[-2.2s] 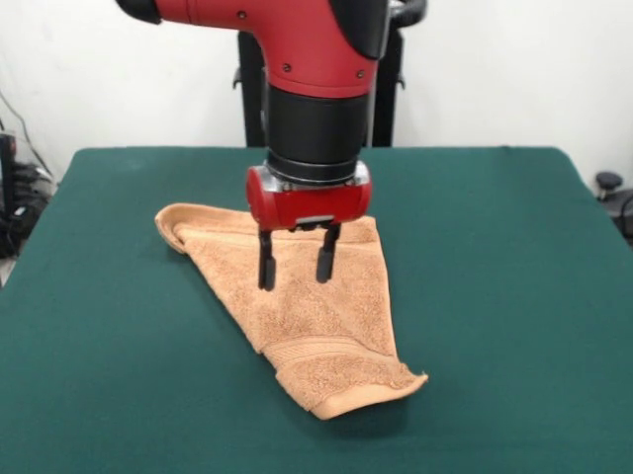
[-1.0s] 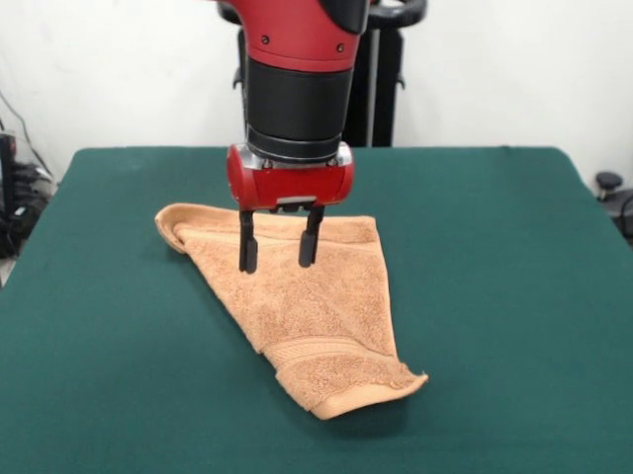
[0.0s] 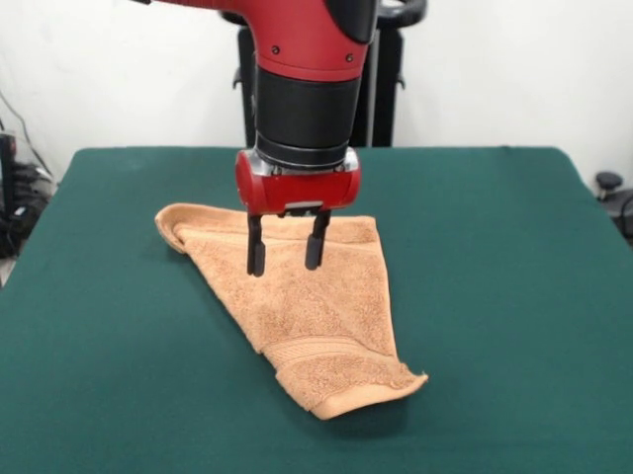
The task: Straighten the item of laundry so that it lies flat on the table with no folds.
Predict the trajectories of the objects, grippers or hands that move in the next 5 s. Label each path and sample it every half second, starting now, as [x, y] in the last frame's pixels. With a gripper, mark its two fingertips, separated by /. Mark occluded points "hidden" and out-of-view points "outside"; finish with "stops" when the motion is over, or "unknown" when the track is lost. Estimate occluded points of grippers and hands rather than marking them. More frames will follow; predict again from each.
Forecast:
gripper: [312, 269]/[270, 274] [306, 272]/[265, 277] [283, 275]/[242, 280] [274, 286]/[233, 291] [273, 287]/[232, 291] [258, 284]/[216, 288] [251, 269]/[208, 271] [252, 260]/[209, 262] [255, 258]/[212, 261] stops

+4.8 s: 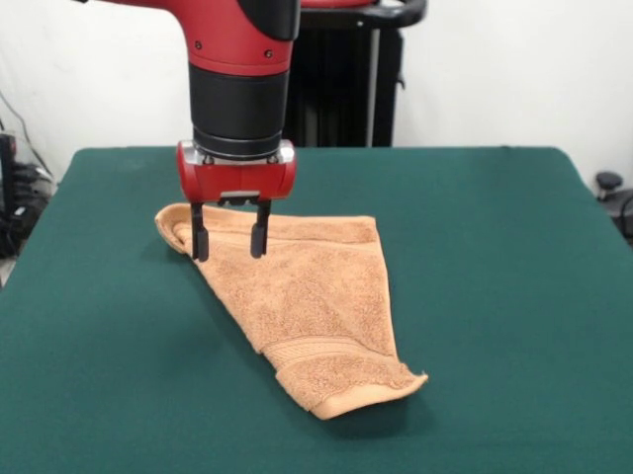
gripper: [257, 257]/[215, 260] [261, 257]/[219, 260] [261, 257]/[219, 260] [263, 256]/[221, 259] [265, 255]/[223, 258] [265, 255]/[224, 258] [264, 254]/[223, 257] [239, 244]/[196, 245] [239, 237]/[196, 238] [241, 237]/[198, 238] [256, 239]/[213, 241]

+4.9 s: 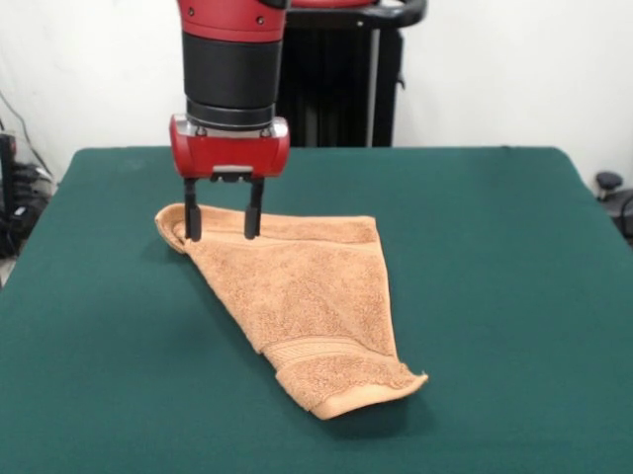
gripper: [252, 239]/[209, 240] [291, 242]/[250, 245] [312, 242]/[272, 246] [312, 238]/[270, 241] [307, 228]/[264, 231] [308, 226]/[266, 229] [309, 226]/[267, 228] [312, 225]/[270, 228] [299, 226]/[257, 228] [296, 224]/[254, 226] [292, 221]/[250, 223]

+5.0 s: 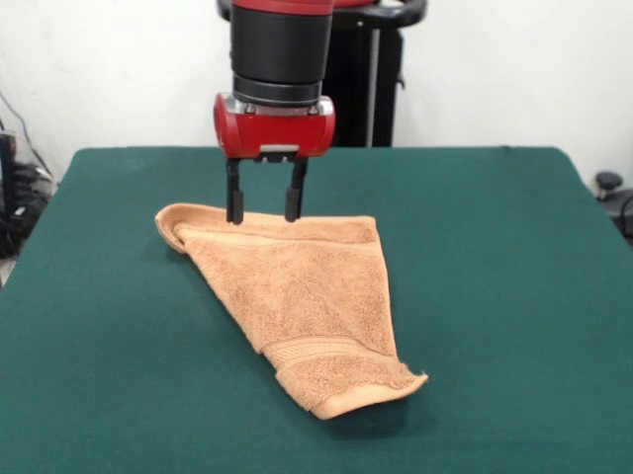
gripper: [291, 221]/[249, 223] [296, 218]/[255, 221] [289, 216]/[248, 218] [291, 215]/[251, 217] [292, 214]/[252, 216] [293, 213]/[252, 216] [294, 213]/[253, 215] [305, 211]/[264, 214] [304, 209]/[263, 212] [315, 226]/[275, 229] [358, 259]/[317, 264]

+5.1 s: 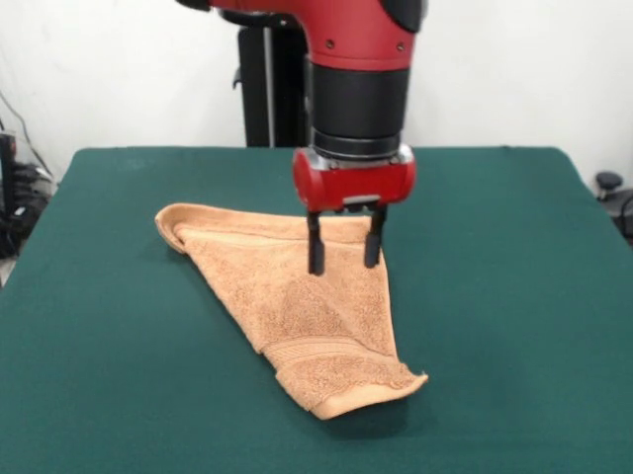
gripper: [372, 268]/[331, 274] [397, 281]/[357, 287] [396, 267]/[355, 274] [385, 248]/[341, 253] [400, 265]/[351, 270] [393, 276]/[344, 280] [374, 281]/[325, 285] [348, 265]/[300, 267] [360, 241]/[313, 243] [359, 245]/[313, 247] [363, 262]/[319, 265]

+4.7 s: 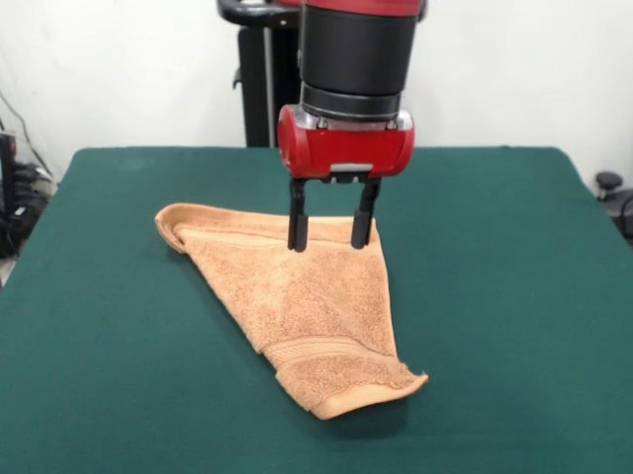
gripper: [359, 249]/[313, 251] [369, 268]/[326, 272] [373, 278]/[333, 283] [370, 274]/[329, 279] [366, 255]/[323, 259] [346, 242]/[301, 245] [345, 239]/[301, 241] [351, 243]/[307, 245] [359, 257]/[315, 260] [360, 268]/[316, 272] [358, 268]/[314, 272]

